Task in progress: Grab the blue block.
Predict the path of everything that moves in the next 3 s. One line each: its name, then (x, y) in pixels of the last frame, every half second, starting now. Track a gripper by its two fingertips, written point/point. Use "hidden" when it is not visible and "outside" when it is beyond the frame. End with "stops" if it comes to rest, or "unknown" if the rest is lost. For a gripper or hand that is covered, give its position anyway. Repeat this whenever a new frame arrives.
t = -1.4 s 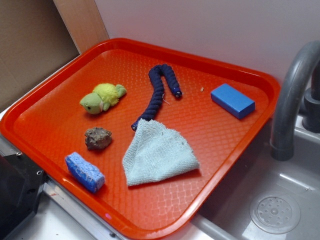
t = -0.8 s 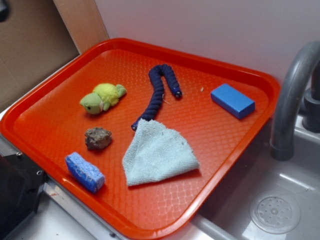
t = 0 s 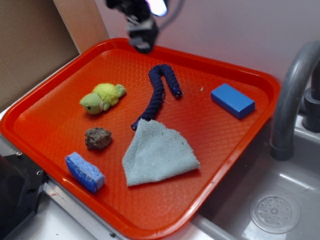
blue block: (233, 101) (233, 101) (233, 101) (234, 100) (239, 93) (196, 78) (134, 37)
robot's right gripper: (155, 13)/(146, 41) (203, 56)/(182, 80) (222, 74)/(200, 98) (238, 85)/(216, 108) (239, 95)/(227, 110) (190, 75)/(187, 83) (92, 28)/(99, 34)

